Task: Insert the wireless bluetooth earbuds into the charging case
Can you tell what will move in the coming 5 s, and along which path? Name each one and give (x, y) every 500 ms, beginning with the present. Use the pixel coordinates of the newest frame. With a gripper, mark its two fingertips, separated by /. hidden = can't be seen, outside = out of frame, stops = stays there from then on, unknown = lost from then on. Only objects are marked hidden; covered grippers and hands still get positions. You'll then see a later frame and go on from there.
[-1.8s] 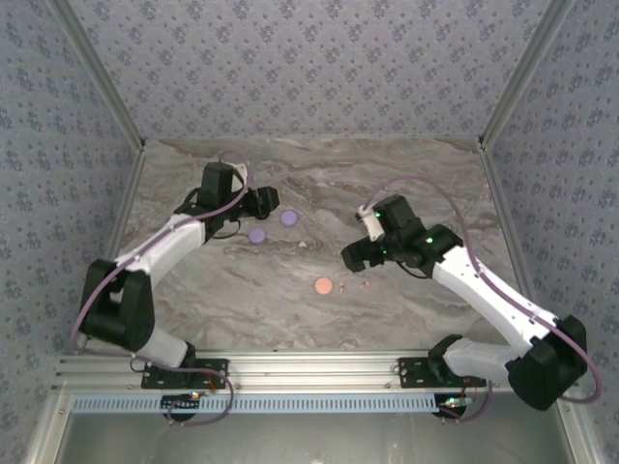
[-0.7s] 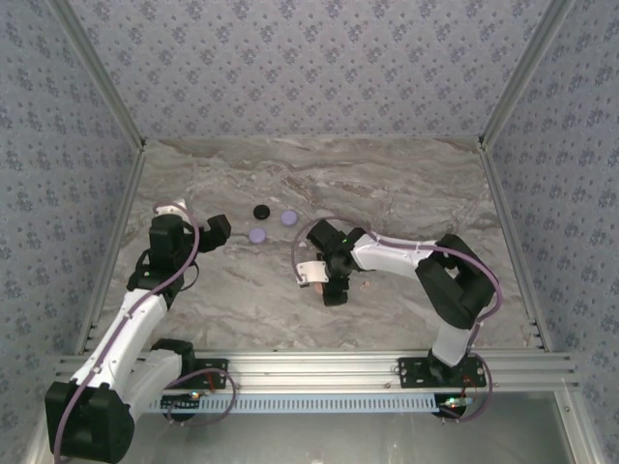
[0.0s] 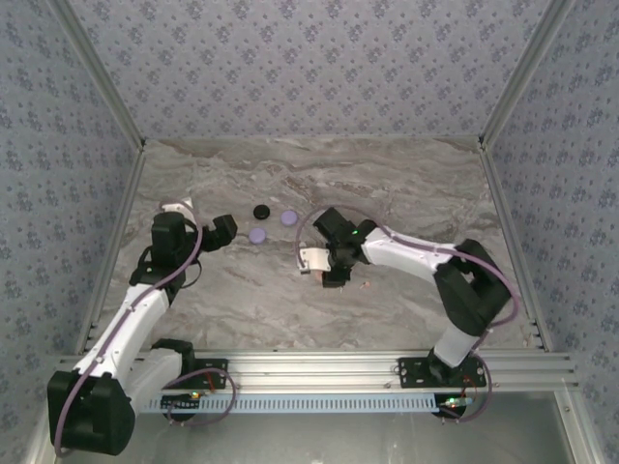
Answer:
pink round charging case: (324, 276) hidden hidden hidden hidden hidden (330, 213) (323, 214) stops
robot's left gripper: (201, 228)/(230, 219) (263, 202)/(279, 205) (314, 217)/(322, 224) (330, 222)/(334, 226) (333, 221)/(335, 223) (333, 221)/(335, 223) (328, 218)/(330, 221) (321, 215)/(323, 220) stops
robot's right gripper: (325, 280)/(325, 266) (333, 233)/(336, 215) (335, 225)/(341, 206) (334, 225)/(340, 207) (333, 226)/(339, 207) (331, 228)/(336, 209) (335, 237)/(352, 196) (337, 227)/(356, 191) (328, 216)/(347, 180) (330, 203)/(350, 165) (326, 221)/(341, 181)

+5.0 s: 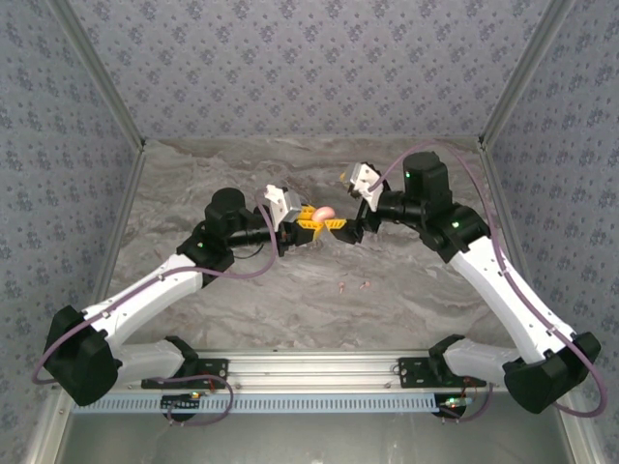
pink round charging case: (323, 216) (324, 214) (325, 213) (324, 211) (308, 216) (302, 220) stops
robot's left gripper: (322, 218)/(323, 224) (321, 216)/(323, 222) (325, 221)/(327, 226) (323, 217)/(325, 223) (305, 222)/(308, 227) (300, 226)/(303, 232) stops
robot's right gripper: (327, 221)/(341, 181) (327, 215)/(344, 178) (328, 209)/(345, 171) (348, 200)/(374, 169) (361, 251)/(383, 250) (338, 282)/(356, 280) (334, 284)/(349, 283) (338, 285)/(346, 284) (342, 258)/(350, 258) (339, 276)/(351, 276) (335, 285)/(345, 285)

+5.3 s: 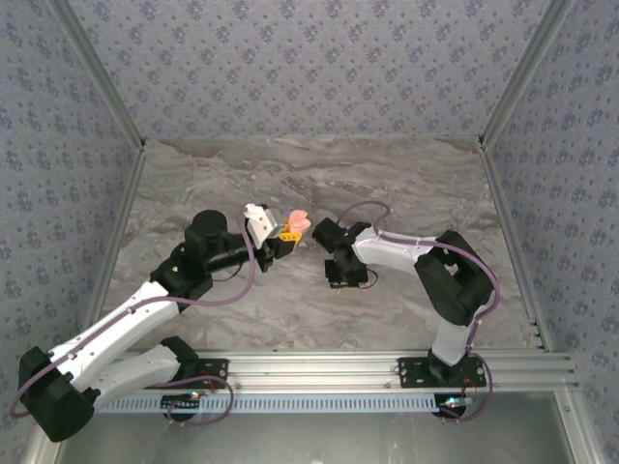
pink round charging case: (298, 222) (298, 222) (298, 222) (298, 221) (297, 221) (297, 222) (298, 222) (305, 221) (309, 220) stops
robot's left gripper: (297, 228)/(300, 233) (297, 228)/(300, 234) (297, 228)/(300, 233) (296, 227)/(299, 233) (296, 227)/(299, 233) (296, 227)/(299, 233) (295, 228)/(298, 233) (304, 226)/(306, 231) (311, 226)/(314, 231) stops
robot's right gripper: (338, 286)/(345, 285) (337, 286)/(344, 285) (337, 293)/(347, 290) (335, 291)/(345, 288) (332, 288)/(341, 287) (333, 289)/(341, 288) (335, 278)/(342, 277) (349, 211)/(356, 211) (322, 209)/(328, 207) (308, 211)/(314, 210) (305, 214)/(312, 212)

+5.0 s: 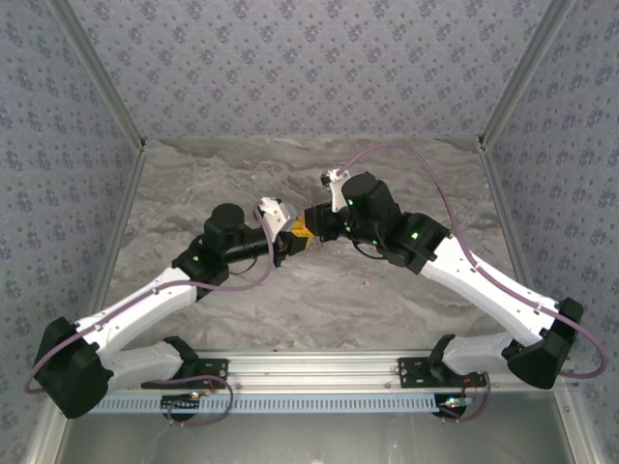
robot's right gripper: (305, 214)/(312, 212) (308, 217)/(314, 215) (305, 218)/(319, 213) (365, 232)/(378, 234) (365, 274)/(378, 278) (359, 278)/(372, 281) (359, 283)/(371, 286) (362, 284)/(372, 286) (359, 275)/(370, 276) (360, 281)/(371, 281) (363, 282)/(369, 282)

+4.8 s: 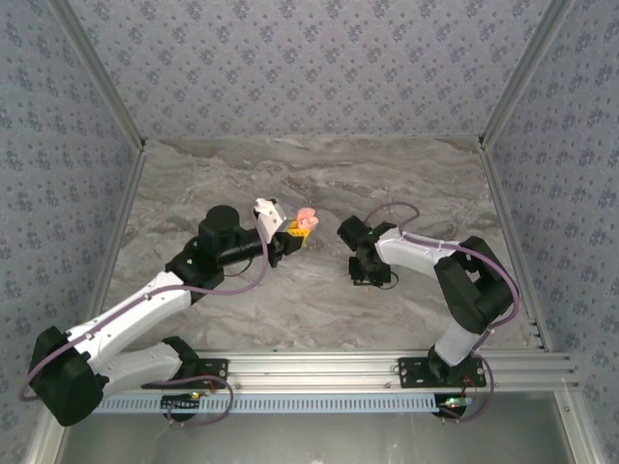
pink round charging case: (307, 219) (307, 219) (314, 218) (321, 219) stops
pink earbud: (304, 222) (304, 222) (312, 220) (318, 220) (319, 220) (320, 220) (320, 219) (321, 219) (322, 219) hidden hidden
pink earbud: (366, 285) hidden hidden hidden hidden hidden hidden hidden (331, 217) hidden hidden
robot's left gripper: (306, 226)/(308, 230) (305, 225)/(308, 230) (314, 224)/(316, 229) (320, 225)/(323, 230) (323, 223)/(325, 228) (322, 223)/(325, 227) (322, 222)/(325, 227) (322, 223)/(325, 227) (323, 222)/(326, 227) (327, 224)/(328, 230) (327, 226)/(328, 231)
robot's right gripper: (362, 282)/(370, 282) (360, 271)/(366, 271) (357, 213)/(363, 214) (334, 201)/(340, 202) (328, 203)/(334, 204) (327, 204)/(333, 205) (328, 207)/(334, 208) (325, 210)/(336, 211) (338, 194)/(365, 196) (313, 218)/(334, 214) (307, 222)/(324, 214)

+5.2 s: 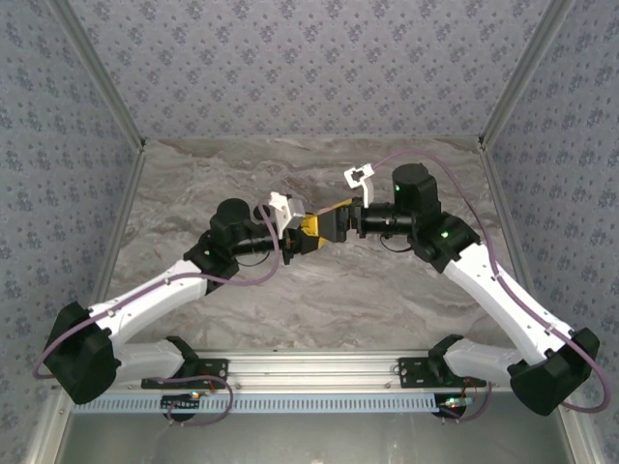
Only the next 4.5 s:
pink round charging case: (326, 218) (327, 219) (327, 220) (327, 223) (304, 226) hidden hidden hidden (293, 239) (293, 239)
robot's left gripper: (327, 226)/(328, 231) (327, 226)/(328, 232) (327, 227)/(329, 232) (327, 228)/(329, 233) (309, 228)/(312, 232) (271, 245)/(275, 245) (292, 242)/(296, 242) (286, 241)/(296, 241) (274, 227)/(290, 228) (205, 212)/(239, 215)
robot's right gripper: (310, 222)/(326, 214) (312, 225)/(329, 215) (313, 226)/(330, 216) (314, 229)/(332, 217) (326, 209)/(355, 198) (351, 204)/(386, 202) (349, 211)/(383, 208) (350, 211)/(384, 208) (368, 212)/(405, 210) (428, 216)/(465, 228)

